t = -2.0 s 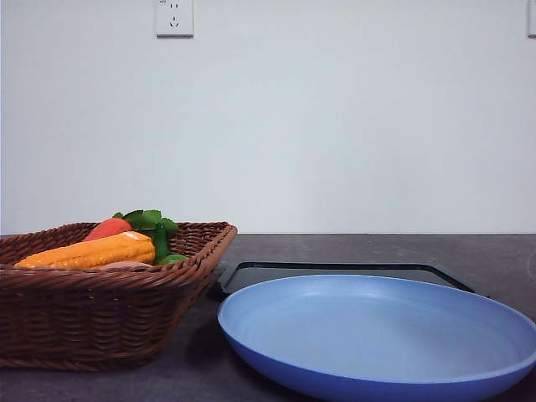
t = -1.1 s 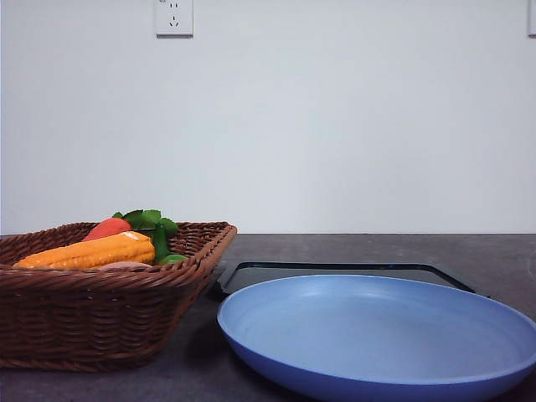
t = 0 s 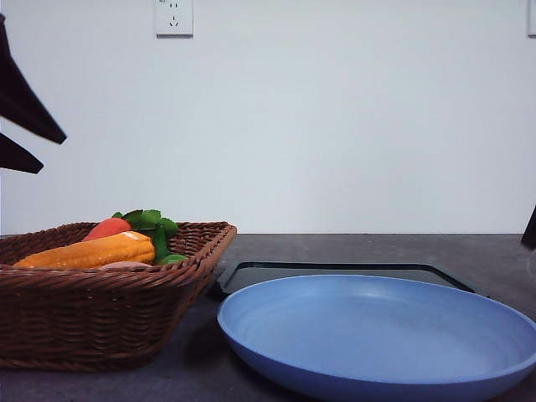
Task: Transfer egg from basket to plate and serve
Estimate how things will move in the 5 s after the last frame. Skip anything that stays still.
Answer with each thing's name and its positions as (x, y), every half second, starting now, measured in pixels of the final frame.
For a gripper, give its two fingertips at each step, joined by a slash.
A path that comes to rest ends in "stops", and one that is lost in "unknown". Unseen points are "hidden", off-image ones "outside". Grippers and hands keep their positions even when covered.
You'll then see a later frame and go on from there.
blue plate: (379, 338) (379, 338) (399, 341) (442, 273) (445, 264) (445, 266) (445, 266) (445, 266) (445, 266) (430, 272) (417, 282)
brown egg: (125, 291) (125, 291) (125, 291) (125, 291) (125, 291) hidden hidden hidden (99, 251) (226, 148) (363, 161)
robot's left gripper: (46, 171)/(65, 147) (50, 167)/(69, 142) (60, 162)/(85, 127) (106, 168)/(130, 145) (143, 243)/(160, 238) (137, 292)/(152, 293) (145, 297)/(159, 299) (143, 314)/(157, 318) (140, 315)/(147, 317) (250, 146)/(260, 135) (402, 190)/(419, 187)
robot's right gripper: (523, 247)/outside (477, 318)/(493, 329) (497, 335)/(497, 335) outside outside outside outside outside outside outside (526, 273)/(526, 273)

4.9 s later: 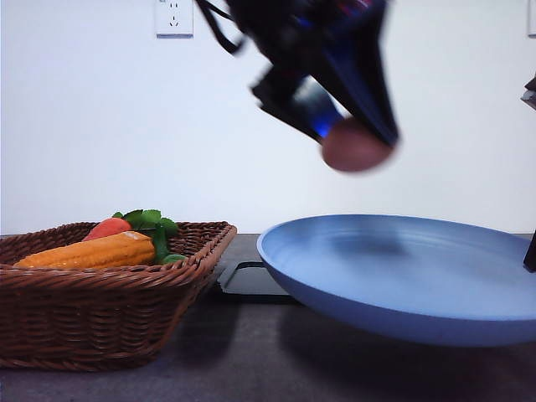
blue plate: (416, 280) (419, 290) (412, 281) (387, 250) (355, 261) (349, 266) stops
brown egg: (358, 145) (383, 224) (425, 259) (435, 244) (399, 256) stops
robot's left gripper: (380, 160)/(396, 154) (405, 265)/(429, 272) (393, 212)/(432, 212) outside outside outside outside (106, 133)/(106, 133) (33, 132)/(33, 132) (7, 50)/(7, 50) outside
robot's right gripper: (524, 272)/(524, 272) (529, 276)/(529, 276) (534, 283)/(534, 283) (478, 248)/(478, 248) (421, 271)/(421, 271) (412, 269)/(427, 279) (455, 200)/(455, 200) (451, 143)/(451, 143) (450, 162)/(450, 162) (442, 148)/(442, 148) (442, 147)/(442, 147)

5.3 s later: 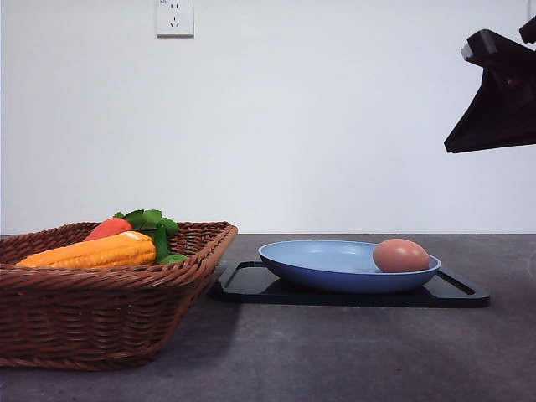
robot's right gripper: (442, 147)/(442, 147) (442, 147)/(442, 147) (442, 147)/(442, 147) (462, 119)/(462, 119) outside outside outside stops

